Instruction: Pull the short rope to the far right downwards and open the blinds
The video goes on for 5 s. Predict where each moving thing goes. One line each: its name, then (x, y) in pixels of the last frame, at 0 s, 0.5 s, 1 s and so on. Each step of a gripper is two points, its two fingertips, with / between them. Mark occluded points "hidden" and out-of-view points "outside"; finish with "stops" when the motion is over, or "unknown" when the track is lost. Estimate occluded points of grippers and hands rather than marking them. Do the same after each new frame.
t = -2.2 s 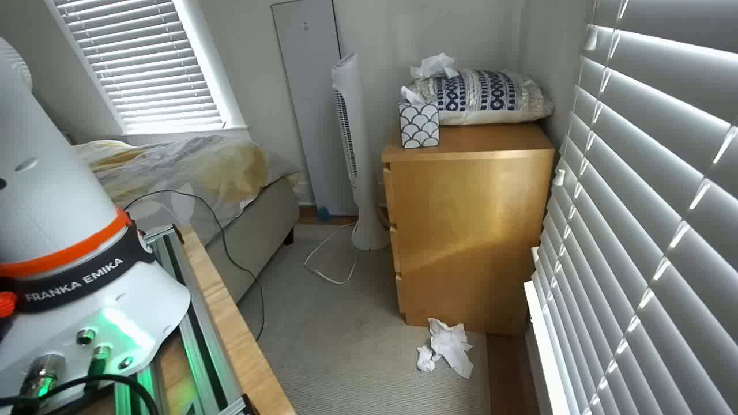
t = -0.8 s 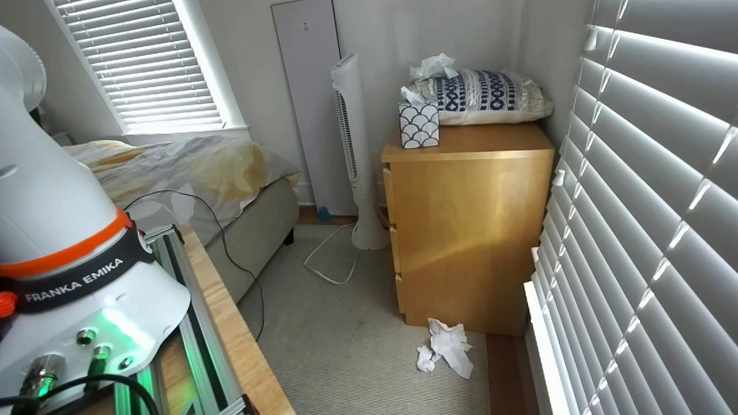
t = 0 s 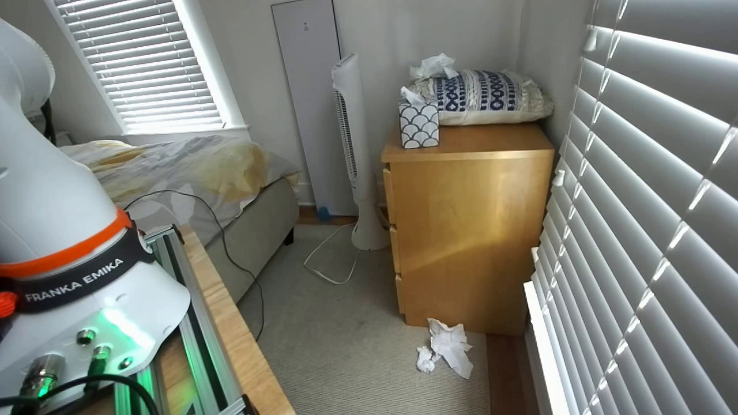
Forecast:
white blind cord with tassel: (559, 174) (559, 174) (559, 174) (559, 174) (557, 171) (555, 168) (554, 167) (555, 169) (563, 180) (573, 186) (558, 176)
gripper: outside outside (587, 1)/(526, 14) (594, 7)/(533, 20) (594, 19)/(533, 30) (592, 31)/(559, 35) (606, 34)/(569, 39) (603, 39)/(578, 41) (597, 45)/(596, 45) (606, 49)/(604, 49) (618, 49)/(581, 53)

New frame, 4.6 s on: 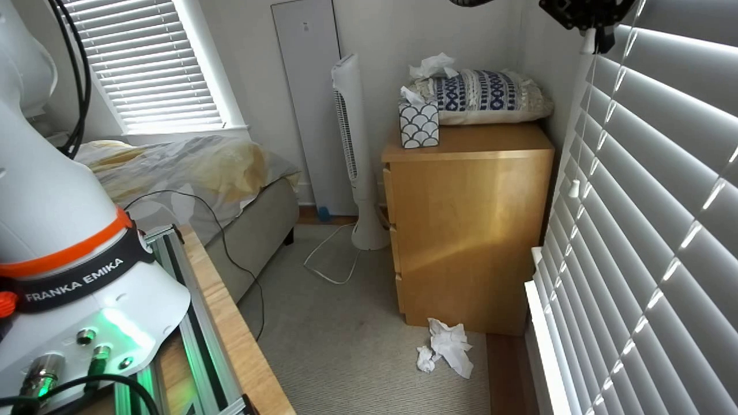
white blind cord with tassel: (589, 39) (594, 38) (592, 37) (584, 38) (581, 39) (581, 48) (553, 80) (527, 115) (521, 159) (522, 188) (539, 203)
white blind cord with tassel: (574, 186) (556, 174) (555, 168) (560, 174) (562, 177) (564, 175) (561, 155) (557, 131) (566, 88) (572, 51) hidden
gripper: (607, 49)/(602, 50) (618, 48)/(578, 53) (603, 43)/(580, 45) (598, 41)/(573, 43) (593, 42)/(582, 43) (596, 54)/(585, 55) (555, 92)/(546, 91) (537, 126)/(528, 124) (529, 172)/(522, 169) (527, 201)/(520, 197) (528, 221)/(520, 217)

